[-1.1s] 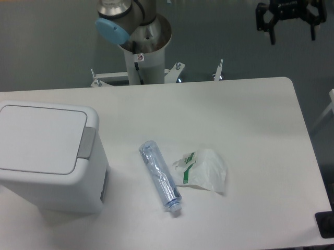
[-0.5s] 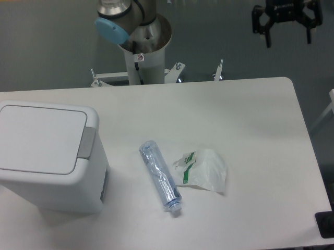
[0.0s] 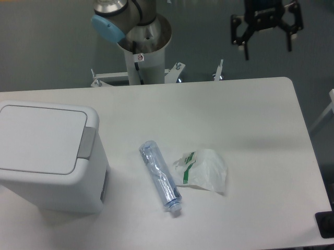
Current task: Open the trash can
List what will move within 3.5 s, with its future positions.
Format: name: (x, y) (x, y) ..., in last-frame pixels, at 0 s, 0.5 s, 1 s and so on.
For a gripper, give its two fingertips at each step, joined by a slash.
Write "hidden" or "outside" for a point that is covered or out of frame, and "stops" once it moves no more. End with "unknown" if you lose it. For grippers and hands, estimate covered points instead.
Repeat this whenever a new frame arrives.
white trash can lid: (40, 139) (40, 139) (40, 139) (40, 139) (40, 139) (40, 139) (8, 109) (1, 118)
gripper: (290, 50)/(250, 58) (234, 78)/(196, 85) (183, 108)/(143, 108) (145, 135)/(105, 132) (130, 147)/(89, 143) (129, 150)/(89, 145) (130, 152)/(90, 147) (136, 146)/(92, 142)

